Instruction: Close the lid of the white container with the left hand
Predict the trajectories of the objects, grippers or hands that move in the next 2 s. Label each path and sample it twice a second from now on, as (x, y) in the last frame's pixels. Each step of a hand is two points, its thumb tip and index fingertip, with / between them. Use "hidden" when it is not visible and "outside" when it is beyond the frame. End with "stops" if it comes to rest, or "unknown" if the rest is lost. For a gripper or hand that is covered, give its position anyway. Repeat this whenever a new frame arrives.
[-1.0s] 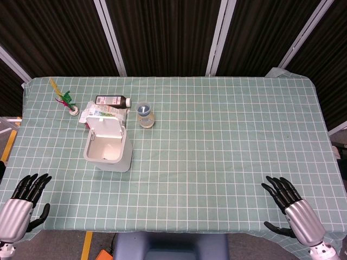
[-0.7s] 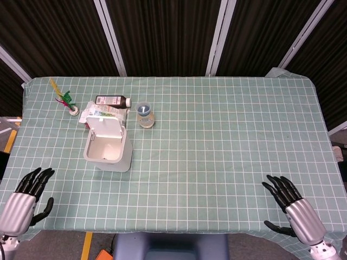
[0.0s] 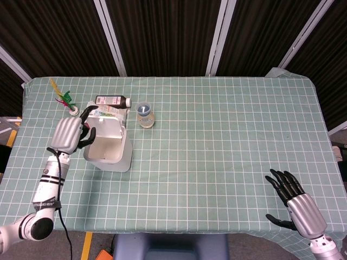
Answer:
left robot hand: (94, 128)/(98, 107) (103, 133)/(108, 118) (95, 152)/(103, 140) (88, 165)/(98, 151) (73, 175)/(82, 151)

